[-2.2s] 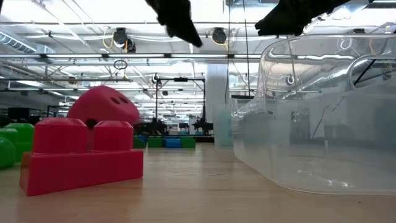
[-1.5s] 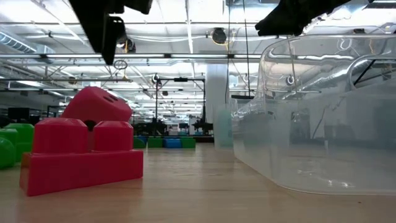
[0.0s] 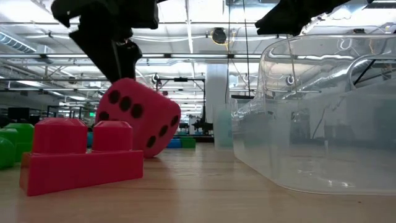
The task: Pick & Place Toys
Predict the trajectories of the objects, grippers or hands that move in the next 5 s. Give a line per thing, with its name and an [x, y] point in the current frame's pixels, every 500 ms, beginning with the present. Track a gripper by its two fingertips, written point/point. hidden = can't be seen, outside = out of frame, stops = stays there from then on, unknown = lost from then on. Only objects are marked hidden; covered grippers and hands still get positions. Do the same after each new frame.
pink plush die: [137, 118] [132, 121] [126, 124] [121, 127] [126, 126] [132, 126] [136, 125] [143, 125] [150, 122] [180, 102] [210, 82]
robot's left gripper: [136, 91]/[122, 84] [150, 67]/[130, 58] [139, 78]/[140, 65] [120, 99]/[133, 85] [133, 107]/[145, 80] [123, 114]/[133, 87] [134, 109]/[141, 72] [127, 139]/[139, 111] [120, 139]/[128, 122] [144, 98]/[147, 81] [194, 32]/[197, 22]

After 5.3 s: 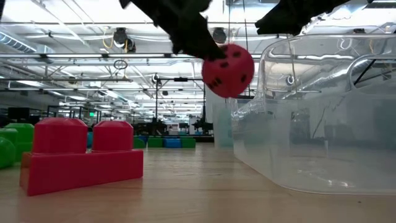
pink plush die: [228, 71] [242, 92] [245, 116] [246, 128] stops
robot's left gripper: [217, 59]/[221, 56] [229, 83]/[232, 83] [228, 82]/[238, 81] [207, 26]/[215, 12] outside [139, 43]/[141, 27] [137, 47]/[139, 33] [139, 64]/[145, 50] [139, 110]/[136, 116] [141, 133]/[129, 139] [131, 142]/[125, 145]
robot's right gripper: [253, 33]/[255, 38] [253, 33]/[255, 38] [253, 33]/[255, 38] [253, 34]/[255, 39] [253, 34]/[255, 39] [253, 34]/[255, 39] [253, 34]/[255, 39] [253, 32]/[254, 38] [257, 42]/[258, 45] stops

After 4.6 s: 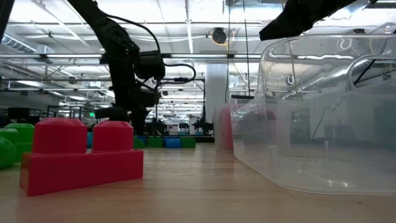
long blue building block: [139, 141] [137, 141] [151, 101] [175, 61] [184, 52] [184, 53] [199, 40] [256, 37] [310, 103] [332, 151] [334, 152]
robot's left gripper: [140, 137]/[128, 143] [132, 141]/[128, 144] [141, 106]/[139, 111] [175, 52]/[177, 59] [178, 52]/[179, 60] [178, 52]/[179, 61] [178, 48]/[182, 52] [167, 56]/[170, 49] [148, 59]/[152, 47] [149, 62]/[152, 48] [133, 97]/[140, 87]
robot's right gripper: [257, 41]/[258, 44] [257, 41]/[258, 45] [255, 40]/[256, 47] [221, 42]/[224, 55] [182, 48]/[190, 64] [178, 52]/[182, 59] [191, 42]/[192, 46] [244, 33]/[242, 38] [286, 87]/[279, 93] [277, 24]/[254, 48] outside/[260, 0]

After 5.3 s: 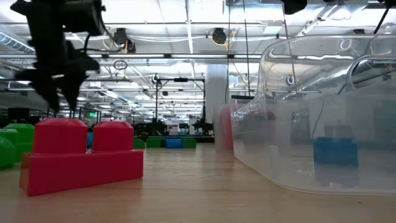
flat red building block: hidden hidden [90, 143] hidden hidden hidden hidden hidden [180, 28] [198, 23] [200, 23]
light blue rounded block: [89, 140] [89, 140] hidden [143, 140] stops
green rounded block: [137, 143] [137, 143] [139, 143] [160, 144] stops
green building block: [154, 142] [154, 142] [155, 142] [170, 142] stops
small blue building block: [173, 143] [173, 143] [173, 143] [184, 143] stops
green building block: [187, 143] [187, 143] [187, 143] [200, 143] stops
robot's left gripper: [60, 111]/[75, 110] [35, 126]/[54, 132] [72, 140]/[89, 142] [116, 121]/[129, 120] [105, 132]/[119, 132] [108, 141]/[123, 140] [107, 140]/[115, 141] [150, 95]/[153, 92] [179, 40]/[178, 31] [196, 38]/[196, 28] [198, 34]/[198, 23]
robot's right gripper: outside outside outside outside outside outside outside outside/[248, 16] [214, 20]/[214, 37] [206, 18]/[204, 37] [203, 14]/[202, 31]

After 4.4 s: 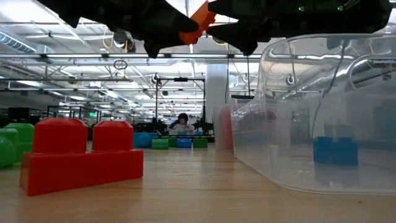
long blue building block: [335, 152] [335, 152] [335, 152] [335, 152] [335, 152] [335, 152] [351, 153] [361, 153] stops
flat red building block: [198, 23] [199, 22] [206, 25] [222, 22] [241, 19] [285, 44] [286, 109] [275, 144] stops
robot's left gripper: [196, 37]/[196, 28] [197, 35]/[197, 25] [201, 32]/[201, 22] [218, 29]/[219, 18] [217, 31]/[219, 19] [206, 50]/[211, 22] [173, 39]/[173, 17] [179, 10]/outside [180, 8]/outside [179, 8]/outside [95, 95]/[87, 90]
robot's right gripper: [206, 19]/[204, 37] [203, 13]/[202, 31] [202, 16]/[201, 32] [202, 20]/[202, 32] [209, 22]/[208, 29] [268, 50]/[258, 60] [294, 40]/[256, 71] [291, 29]/[252, 64] [291, 30]/[252, 65] [287, 33]/[249, 66] [286, 31]/[249, 65]

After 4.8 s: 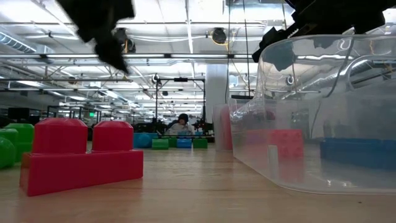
blue building block: hidden hidden hidden hidden hidden hidden hidden [77, 121] [104, 93] [148, 48] [184, 12]
robot's left gripper: [133, 73]/[128, 56] [76, 116]/[62, 119] [72, 131]/[58, 136] [86, 138]/[75, 143] [73, 119]/[87, 119] [41, 126]/[53, 130] [49, 136]/[57, 140] [45, 142]/[50, 147] [156, 74]/[161, 49] [194, 16]/outside [195, 13]/outside
robot's right gripper: [287, 34]/[250, 66] [286, 31]/[249, 65] [286, 31]/[249, 65] [286, 31]/[249, 65] [285, 28]/[248, 63] [291, 26]/[252, 63] [291, 26]/[252, 63] [290, 27]/[251, 62] [237, 58]/[228, 62] [187, 20]/[196, 10] [166, 9]/outside

